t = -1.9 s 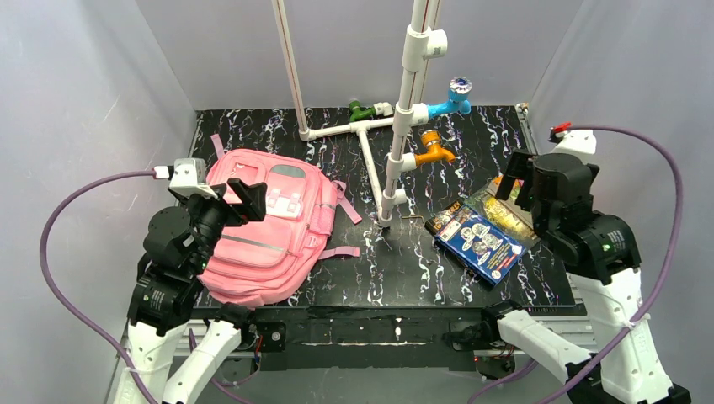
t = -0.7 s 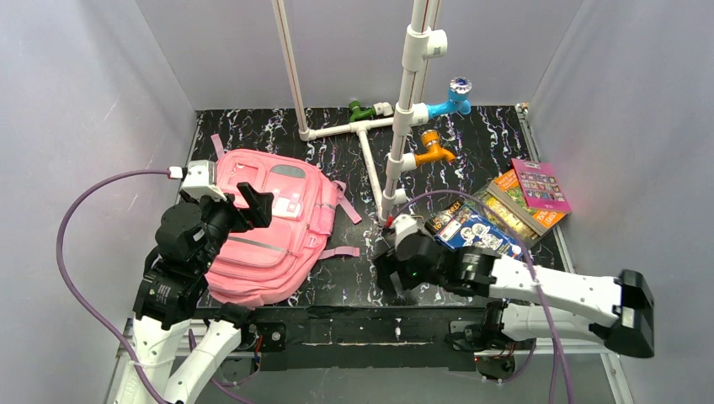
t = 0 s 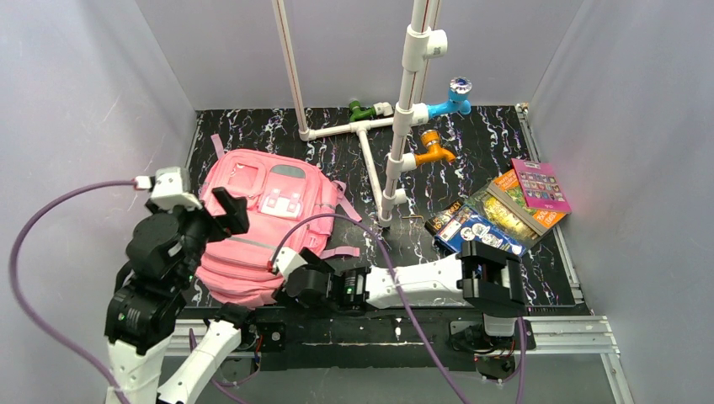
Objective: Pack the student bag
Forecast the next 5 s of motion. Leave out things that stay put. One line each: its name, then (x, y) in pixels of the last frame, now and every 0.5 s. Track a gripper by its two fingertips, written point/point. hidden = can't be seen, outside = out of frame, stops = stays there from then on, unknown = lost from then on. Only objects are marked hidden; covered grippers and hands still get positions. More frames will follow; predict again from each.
pink backpack: (264, 225) (263, 223) (270, 208) (278, 202) (284, 201) (287, 204) (288, 204) (282, 202) (279, 193) (288, 186) (288, 186)
robot's left gripper: (202, 202)/(245, 196) (176, 218)/(220, 207) (194, 221)/(236, 211) (224, 230)/(261, 214) (225, 245)/(258, 222) (234, 251)/(265, 231) (258, 240)/(265, 235) (254, 241)/(256, 240) (284, 231)/(286, 229) (299, 212)/(301, 210) (299, 212)/(301, 210)
robot's right gripper: (290, 297)/(308, 271) (260, 300)/(271, 273) (288, 261)/(288, 261) (309, 228)/(309, 228) (326, 229)/(326, 229) (327, 229)/(327, 229) (331, 232)/(331, 232) (320, 223)/(320, 223) (317, 208)/(335, 192) (303, 248)/(327, 222) (316, 225)/(336, 210)

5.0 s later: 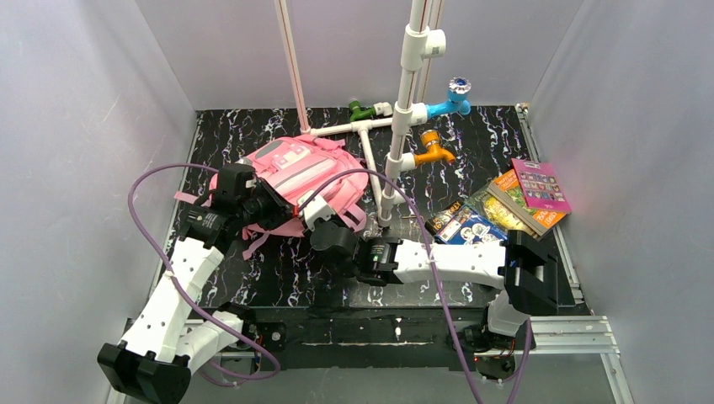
pink backpack: (288, 186) (289, 191) (284, 190) (281, 191) (282, 193) (279, 191) (274, 206) (277, 206) (276, 207) (274, 209) (269, 211)
robot's left gripper: (299, 212)/(301, 210) (262, 213)/(293, 203) (252, 220)/(285, 220) (277, 224)/(306, 235) (291, 213)/(308, 227) (297, 220)/(300, 222) (295, 208)/(297, 209) (309, 193)/(312, 193) (309, 187)/(312, 187) (304, 193)/(307, 193) (259, 204)/(293, 211)
robot's right gripper: (321, 218)/(324, 216) (332, 225)/(332, 225) (329, 222)/(329, 222) (322, 217)/(322, 217) (326, 225)/(326, 225) (322, 222)/(322, 222) (312, 204)/(319, 197) (307, 242)/(325, 224) (302, 247)/(329, 234) (299, 218)/(312, 213) (297, 208)/(298, 208)

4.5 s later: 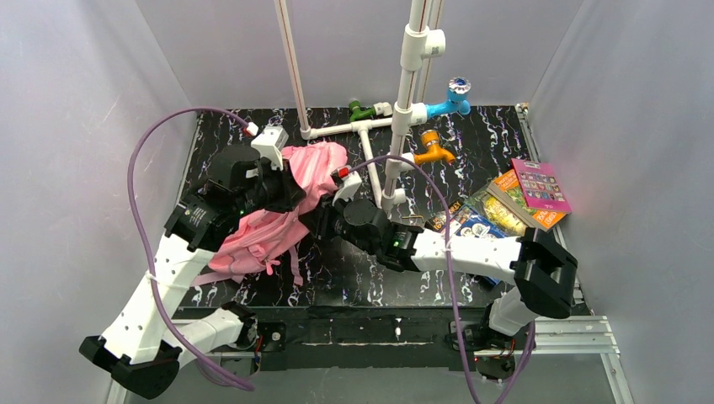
robot's left gripper: (304, 193)/(306, 193) (256, 208)/(291, 216) (264, 214)/(283, 219) (269, 207)/(274, 209) (272, 200)/(277, 202) (271, 201)/(276, 203) (269, 204)/(274, 205) (268, 207)/(273, 209) (272, 212)/(276, 215) (270, 215)/(275, 218) (271, 223)/(275, 226)
robot's right gripper: (301, 215)/(305, 214) (297, 208)/(298, 207) (295, 210)/(296, 210) (296, 206)/(307, 202) (293, 263)/(314, 246) (281, 264)/(290, 255) (281, 266)/(288, 259) (280, 269)/(283, 266) (281, 264)/(284, 262) (290, 234)/(292, 234) (280, 247)/(288, 238)

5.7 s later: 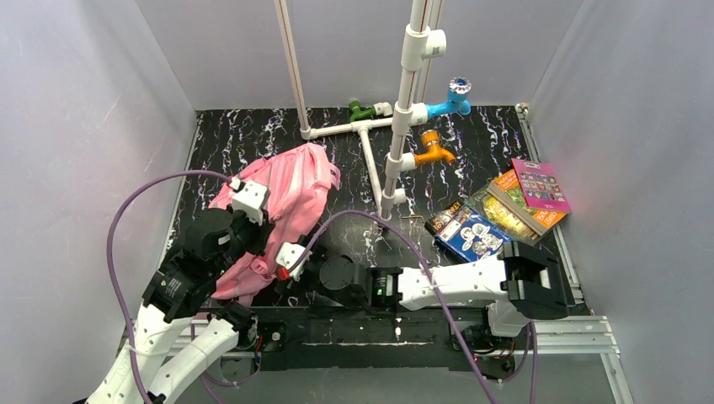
robot's left gripper: (269, 220)/(273, 222) (267, 215)/(272, 217) (268, 215)/(273, 216) (268, 216)/(273, 218) (272, 216)/(276, 218) (279, 223)/(283, 227) (265, 215)/(293, 233) (293, 215)/(304, 220) (296, 227)/(298, 228) (287, 234)/(289, 236) (281, 246)/(282, 248)
robot's right gripper: (275, 272)/(288, 245) (281, 260)/(293, 244) (281, 257)/(294, 241) (290, 246)/(290, 246) (298, 224)/(298, 224) (323, 206)/(323, 206) (322, 216)/(322, 216) (312, 227)/(312, 227) (318, 226)/(318, 226) (335, 218)/(335, 218) (330, 227)/(330, 227)

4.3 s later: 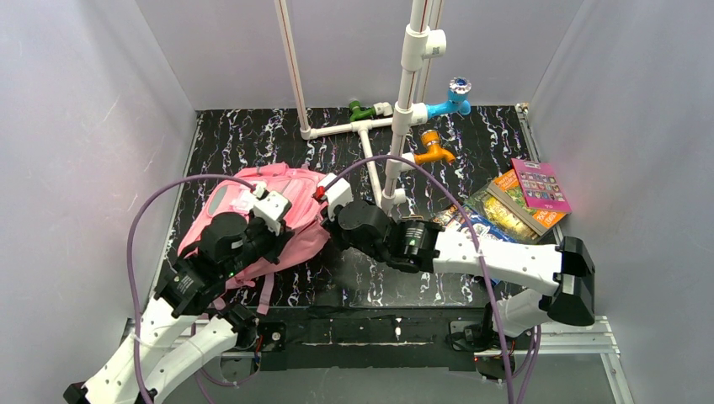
robot's left gripper: (290, 230)/(292, 231) (285, 241)/(287, 243) (280, 248)/(281, 250) (279, 251)/(280, 253) (278, 251)/(280, 253) (279, 238)/(296, 257) (305, 235)/(318, 250) (310, 234)/(312, 236) (311, 240)/(312, 243) (301, 242)/(313, 260) (319, 234)/(321, 237)
robot's right gripper: (327, 221)/(327, 221) (334, 225)/(334, 225) (327, 229)/(328, 228) (321, 239)/(324, 234) (320, 248)/(325, 239) (321, 241)/(321, 241) (322, 240)/(322, 240) (326, 234)/(326, 234) (325, 236)/(325, 236) (325, 246)/(325, 246) (332, 239)/(332, 239)

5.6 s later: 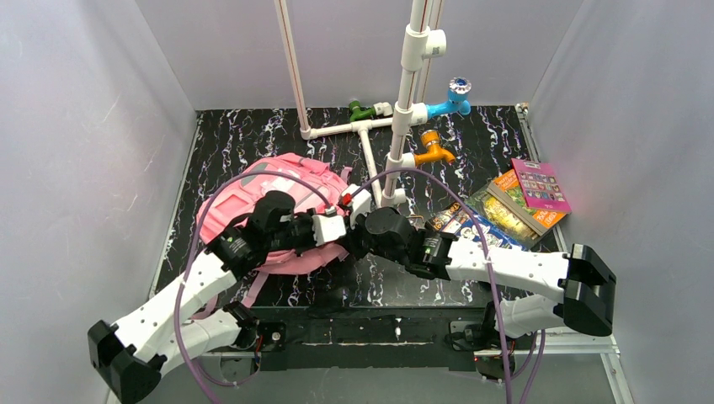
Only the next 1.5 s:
pink backpack: (274, 215) (271, 200) (262, 216) (261, 224)
robot's left gripper: (326, 230)/(327, 233) (311, 208)/(312, 211) (287, 241)/(289, 244) (273, 243)/(284, 260)
robot's right gripper: (335, 238)/(335, 238) (320, 218)/(320, 218) (312, 238)/(312, 238) (328, 238)/(328, 238)

